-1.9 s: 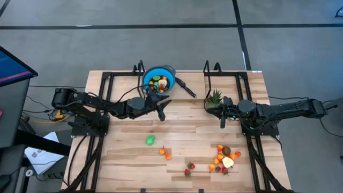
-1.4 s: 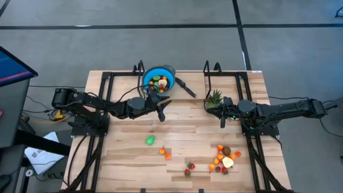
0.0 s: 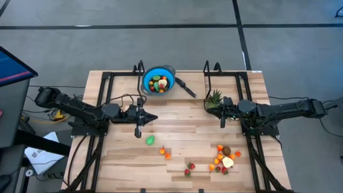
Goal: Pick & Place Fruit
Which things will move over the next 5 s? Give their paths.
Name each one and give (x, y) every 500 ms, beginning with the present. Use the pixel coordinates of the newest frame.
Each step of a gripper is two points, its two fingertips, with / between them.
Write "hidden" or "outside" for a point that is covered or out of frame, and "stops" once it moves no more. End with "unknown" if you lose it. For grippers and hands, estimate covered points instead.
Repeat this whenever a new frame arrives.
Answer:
robot's left gripper: (158, 117)/(158, 118) (156, 130)/(156, 130) (162, 137)/(162, 137) (156, 150)/(156, 150) (154, 143)/(154, 144) (152, 139)/(152, 139) (157, 145)/(157, 145) (150, 143)/(150, 143) (151, 141)/(151, 141) (149, 138)/(151, 143) (148, 135)/(152, 146)

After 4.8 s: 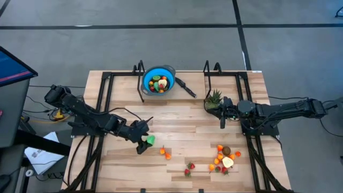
green pear: (150, 140) (150, 140) (150, 140) (150, 140) (150, 140) (150, 140) (151, 137) (154, 131) (157, 111) (158, 87) (157, 74)
robot's left gripper: (148, 135)/(152, 145) (148, 135)/(153, 145) (147, 136)/(153, 147) (147, 133)/(153, 144) (147, 134)/(152, 143) (148, 136)/(152, 142) (149, 137)/(152, 143) (152, 134)/(155, 139) (159, 109)/(161, 114) (156, 79)/(160, 84) (156, 71)/(161, 75)

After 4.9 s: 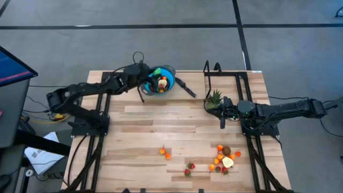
green pear: (156, 72) (161, 81) stops
robot's left gripper: (156, 71)/(161, 74) (156, 71)/(162, 75) (160, 74)/(162, 76) (156, 77)/(157, 78) (147, 93)/(147, 93) (147, 107)/(147, 107) (147, 110)/(147, 110) (142, 116)/(142, 116) stops
robot's right gripper: (207, 110)/(207, 110) (207, 112)/(207, 112) (207, 112)/(207, 112) (207, 112)/(207, 112) (207, 112)/(207, 112) (207, 112)/(207, 112) (207, 112)/(207, 112) (207, 109)/(207, 109) (205, 110)/(205, 110) (204, 121)/(204, 121) (218, 139)/(218, 139)

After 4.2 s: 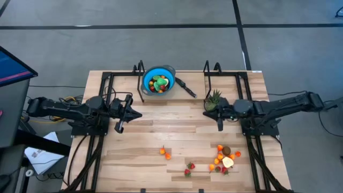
robot's right gripper: (203, 114)/(203, 113) (208, 128)/(208, 128) (227, 143)/(227, 143) (231, 146)/(234, 145) (227, 148)/(237, 143) (224, 150)/(234, 146) (222, 151)/(231, 147) (222, 152)/(231, 148) (222, 152)/(230, 149) stops

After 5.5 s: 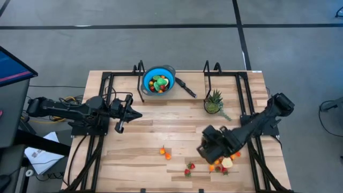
brown kiwi: hidden (177, 108) (171, 90) (165, 81) (165, 82) stops
robot's right gripper: (203, 142)/(208, 137) (178, 116)/(182, 110) (169, 90)/(174, 85) (162, 83)/(167, 79) (159, 81)/(166, 75) (165, 86)/(170, 80) (175, 101)/(177, 98) (188, 114)/(188, 114) (200, 128)/(200, 128) (219, 139)/(219, 138) (227, 144)/(227, 144)

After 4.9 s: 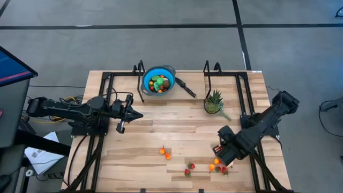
orange-red cherry: (220, 148) hidden hidden hidden hidden hidden hidden hidden hidden hidden (170, 103)
robot's right gripper: (227, 143)/(227, 143) (221, 147)/(221, 147) (223, 144)/(223, 144) (221, 144)/(223, 143) (219, 147)/(225, 144) (217, 148)/(222, 145) (219, 149)/(223, 147) (219, 149)/(222, 147) (211, 149)/(214, 147) (187, 130)/(189, 127) (167, 103)/(169, 101)

